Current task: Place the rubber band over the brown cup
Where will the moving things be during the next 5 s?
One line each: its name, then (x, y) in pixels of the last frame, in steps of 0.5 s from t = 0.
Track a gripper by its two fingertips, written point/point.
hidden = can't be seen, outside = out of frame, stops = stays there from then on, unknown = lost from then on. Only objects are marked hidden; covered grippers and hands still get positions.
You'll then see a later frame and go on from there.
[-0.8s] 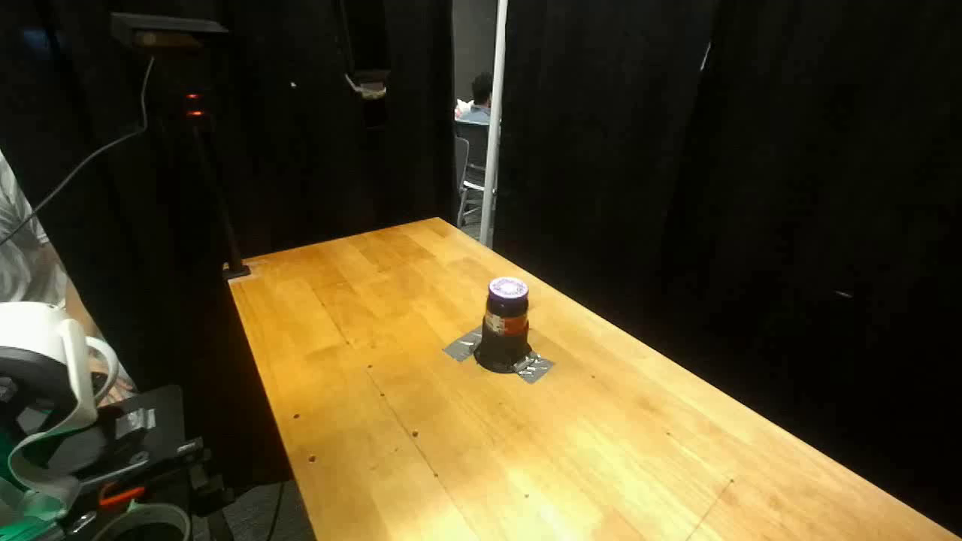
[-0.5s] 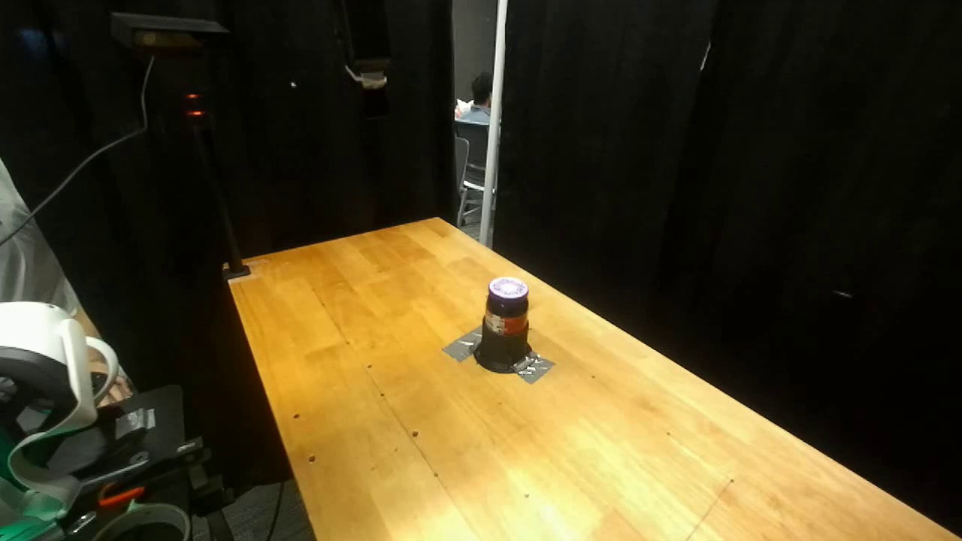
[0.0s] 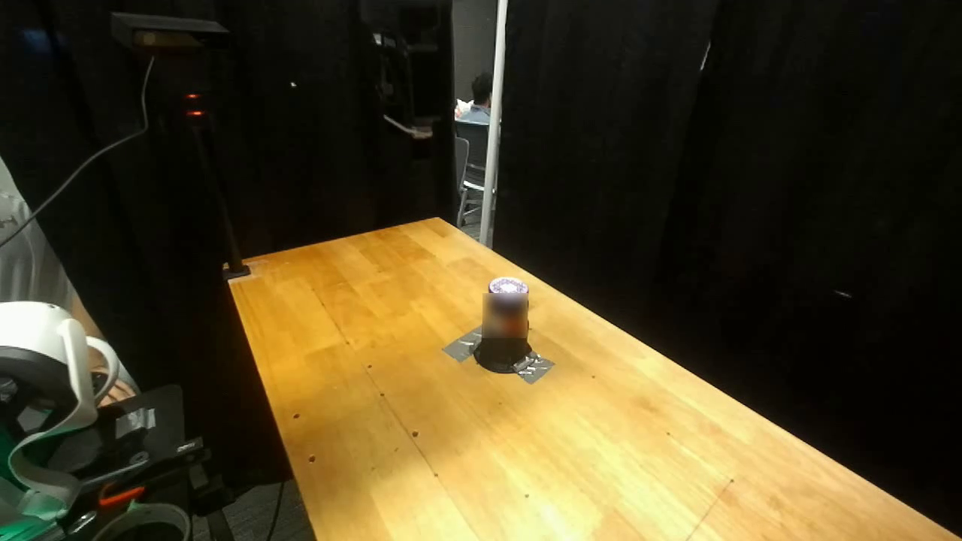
rubber band: (406, 128) (492, 221) (515, 270) (526, 291) (518, 303) (503, 300) (496, 310) (489, 321) (492, 316) (496, 309) (496, 305)
gripper: (421, 158)/(399, 135) (510, 244)/(477, 224) (533, 290)/(502, 268) (543, 307)/(511, 284) (533, 320)/(503, 293) (513, 320)/(487, 291) (493, 333)/(473, 301) (476, 330)/(468, 317) (475, 326)/(473, 322) (485, 319)/(482, 314) (497, 310)/(493, 304)

